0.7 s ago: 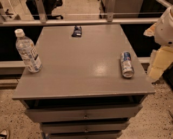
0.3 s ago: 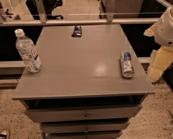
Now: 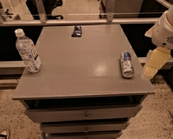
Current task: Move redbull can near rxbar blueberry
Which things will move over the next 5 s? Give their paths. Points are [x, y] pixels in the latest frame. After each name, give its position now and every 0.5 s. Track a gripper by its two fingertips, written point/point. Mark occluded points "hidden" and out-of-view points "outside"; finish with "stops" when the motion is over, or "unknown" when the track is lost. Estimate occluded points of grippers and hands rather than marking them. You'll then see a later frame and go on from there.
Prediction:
blue and silver Red Bull can: [127, 64] [127, 64] [127, 64] [127, 64] [127, 64] [125, 63] [124, 62] [128, 54] [127, 53] [122, 50] [109, 40]
robot gripper with yellow fingers: [145, 78]/[145, 35] [135, 75]/[146, 40] [126, 73]/[143, 45] [120, 73]/[139, 48] [116, 71]/[135, 50] [118, 69]/[131, 55] [119, 67]/[126, 60] [124, 59]/[131, 52] [123, 59]/[130, 51] [119, 55]/[125, 48] [107, 45]/[113, 38]

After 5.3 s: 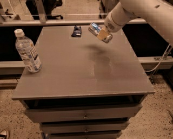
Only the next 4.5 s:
blue and silver Red Bull can: [100, 33] [94, 32] [94, 33] [94, 35] [94, 36] [94, 36] [94, 36] [94, 36] [93, 37] [92, 37]
robot gripper with yellow fingers: [99, 38]/[104, 31] [94, 38]/[98, 31] [93, 38]/[97, 31] [94, 40]/[97, 33] [94, 41]/[97, 34] [91, 42]/[98, 30] [88, 44]/[98, 26] [88, 45]/[100, 22] [92, 44]/[105, 20] [107, 36]/[123, 16]

